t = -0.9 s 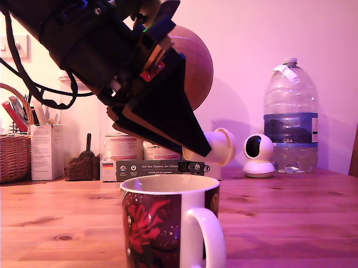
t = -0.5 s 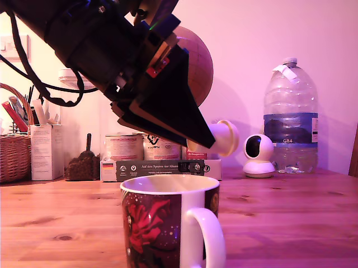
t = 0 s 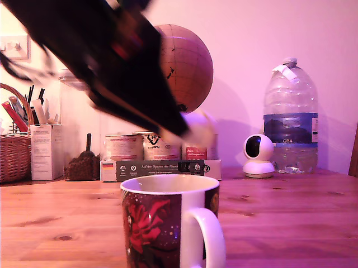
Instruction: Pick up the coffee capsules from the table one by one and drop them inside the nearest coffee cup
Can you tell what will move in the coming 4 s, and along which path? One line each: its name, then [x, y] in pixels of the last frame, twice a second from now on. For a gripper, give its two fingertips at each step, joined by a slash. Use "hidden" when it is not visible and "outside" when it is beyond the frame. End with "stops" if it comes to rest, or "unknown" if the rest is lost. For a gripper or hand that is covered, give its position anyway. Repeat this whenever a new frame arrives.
white coffee capsule: [190, 130] [157, 149] [176, 158] [174, 180] hidden hidden hidden hidden hidden
gripper: [171, 131]/[181, 127] [140, 150]/[146, 148] [162, 157]/[169, 158] [162, 183]/[169, 187] [160, 184]/[166, 187] [163, 179]/[184, 187] [170, 89]/[184, 78] [159, 9]/[159, 9] [86, 46]/[86, 46]

